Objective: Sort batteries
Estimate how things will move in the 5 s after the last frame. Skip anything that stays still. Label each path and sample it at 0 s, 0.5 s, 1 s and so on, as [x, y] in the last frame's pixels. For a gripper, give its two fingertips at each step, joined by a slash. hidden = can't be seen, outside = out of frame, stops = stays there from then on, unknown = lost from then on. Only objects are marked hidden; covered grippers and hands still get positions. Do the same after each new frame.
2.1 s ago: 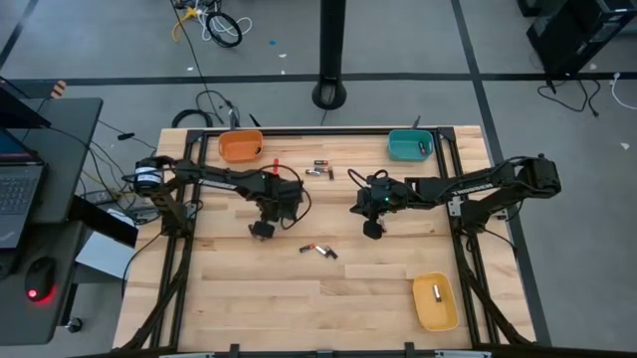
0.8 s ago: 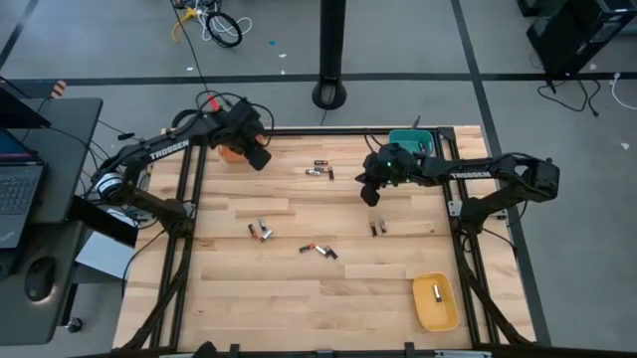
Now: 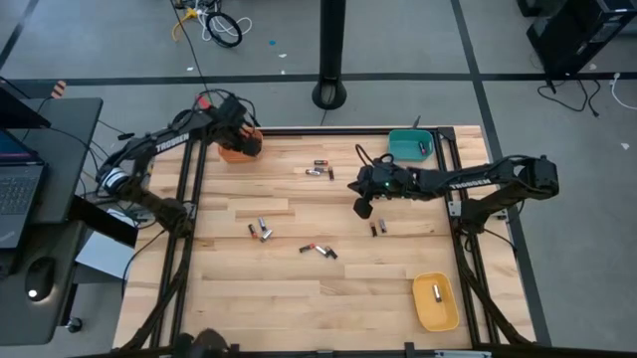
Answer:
robot's left gripper: [240, 146]/[242, 146] [239, 149]/[241, 150] [239, 148]/[242, 149] [241, 148]/[244, 150] [242, 144]/[248, 146] [254, 129]/[255, 129] [273, 146]/[273, 146] [275, 153]/[275, 153] stops
robot's right gripper: [348, 187]/[348, 186] [347, 188]/[347, 188] [347, 188]/[347, 188] [347, 188]/[347, 187] [346, 186]/[347, 181] [336, 169]/[336, 169] [327, 163]/[328, 161] [323, 168]/[324, 161] [327, 166]/[329, 160] [329, 174]/[333, 167] [331, 174]/[336, 168]

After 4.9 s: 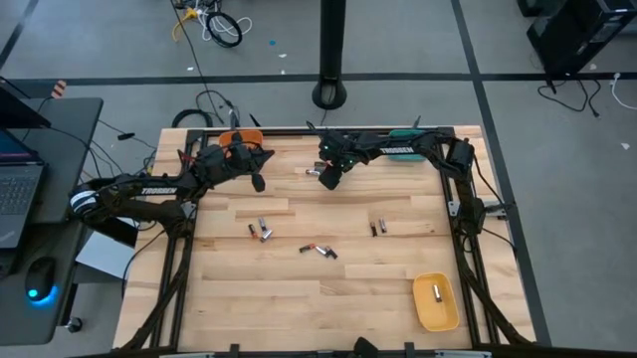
robot's left gripper: [275, 152]/[275, 152] [275, 153]/[275, 153] [275, 151]/[275, 151] [280, 155]/[280, 156] [284, 167]/[285, 178] [284, 172]/[284, 186] [286, 175]/[285, 189] [294, 174]/[293, 188] [293, 179]/[292, 183] [293, 175]/[292, 179] [295, 148]/[295, 151]
robot's right gripper: [330, 174]/[335, 168] [336, 179]/[341, 173] [341, 177]/[342, 175] [313, 171]/[314, 168] [292, 183]/[293, 179] [292, 181]/[293, 177] [290, 181]/[291, 177] [290, 183]/[291, 179] [291, 183]/[291, 179] [292, 180]/[294, 168] [315, 169]/[316, 164]

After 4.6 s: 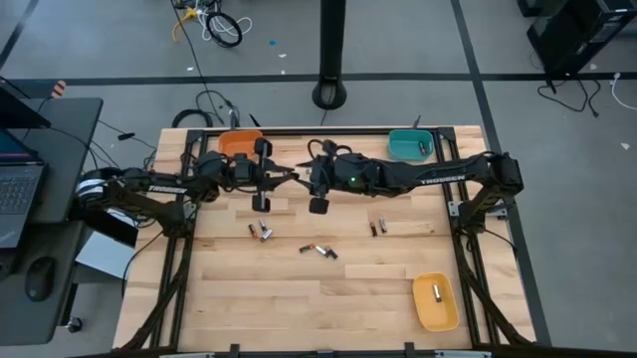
black and copper battery: [296, 175] hidden hidden hidden hidden [247, 154] stops
robot's left gripper: [294, 171]/[294, 176] [287, 142]/[288, 145] [248, 134]/[250, 136] [244, 146]/[247, 147] [243, 146]/[247, 148] [246, 135]/[248, 137] [267, 128]/[267, 128] [283, 184]/[283, 184] [266, 227]/[266, 227] [263, 232]/[267, 237] [261, 232]/[266, 239]
robot's right gripper: [295, 176]/[298, 164] [319, 166]/[319, 165] [329, 175]/[329, 174] [330, 177]/[330, 176] [329, 177]/[330, 176] [332, 180]/[332, 180] [344, 197]/[344, 197] [341, 208]/[341, 207] stops

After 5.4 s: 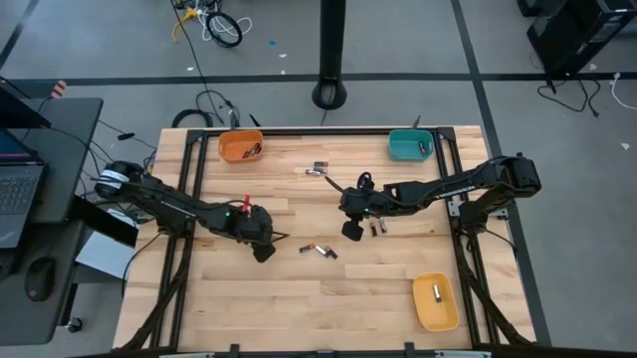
silver battery: hidden hidden hidden [318, 216] [319, 209] [324, 208] [330, 207] [330, 208] [330, 208] [334, 204] hidden
robot's left gripper: [261, 234]/[266, 241] [263, 241]/[264, 243] [285, 235]/[286, 237] [317, 218]/[317, 220] [320, 209]/[319, 212] [322, 206]/[321, 209] [330, 208]/[330, 211] [330, 209]/[330, 212] [330, 209]/[330, 213] [331, 206]/[330, 213] [325, 188]/[326, 191]
robot's right gripper: [339, 209]/[340, 208] [339, 209]/[340, 208] [344, 212]/[344, 211] [331, 222]/[331, 221] [325, 211]/[327, 201] [325, 211]/[326, 201] [325, 211]/[326, 202] [325, 210]/[326, 204] [325, 210]/[326, 205] [330, 207]/[331, 202] [364, 228]/[365, 224]

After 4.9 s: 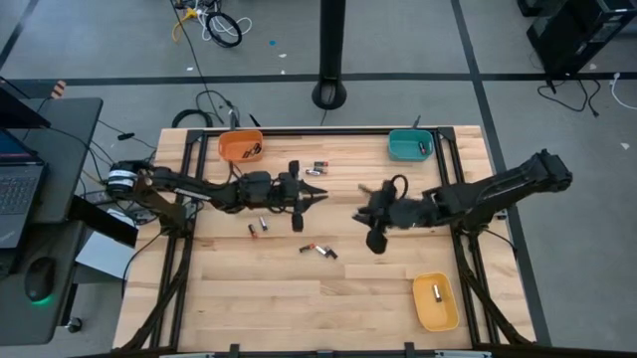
robot's left gripper: [327, 192]/[328, 196] [321, 182]/[322, 182] [320, 179]/[320, 180] [319, 181]/[319, 181] [319, 181]/[319, 182] [319, 181]/[319, 182] [314, 186]/[314, 186] [300, 235]/[300, 236] [301, 240]/[301, 250] [303, 245]/[305, 257] [304, 245]/[305, 249]
robot's right gripper: [354, 218]/[355, 214] [395, 274]/[398, 272] [422, 298]/[426, 296] [423, 297]/[427, 295] [425, 292]/[430, 290] [426, 297]/[434, 293] [402, 271]/[404, 269] [349, 244]/[350, 241] [343, 231]/[344, 227] [340, 225]/[341, 222] [339, 224]/[340, 221]

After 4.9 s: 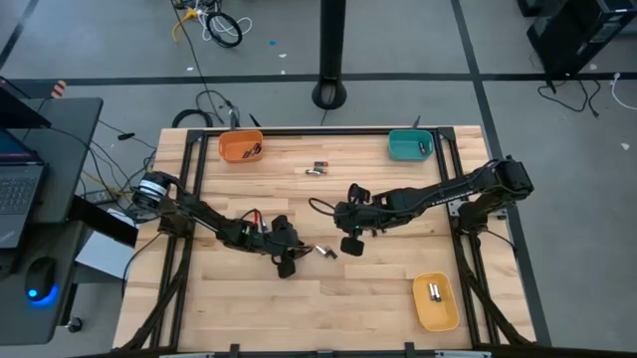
black and red battery: [307, 248] [305, 239] [306, 234] [309, 234] [310, 233] [312, 229] [323, 210] hidden hidden hidden hidden
robot's left gripper: [304, 244]/[306, 251] [302, 237]/[303, 239] [300, 228]/[300, 231] [305, 233]/[305, 236] [306, 233]/[306, 236] [307, 229]/[306, 234] [302, 210]/[304, 218] stops
robot's right gripper: [339, 224]/[340, 221] [342, 225]/[342, 222] [323, 231]/[323, 229] [314, 243]/[314, 229] [311, 240]/[311, 232] [311, 237]/[311, 232] [326, 212]/[327, 207] [382, 148]/[386, 145] [397, 147]/[400, 145] [404, 147]/[407, 146] [406, 150]/[410, 149]

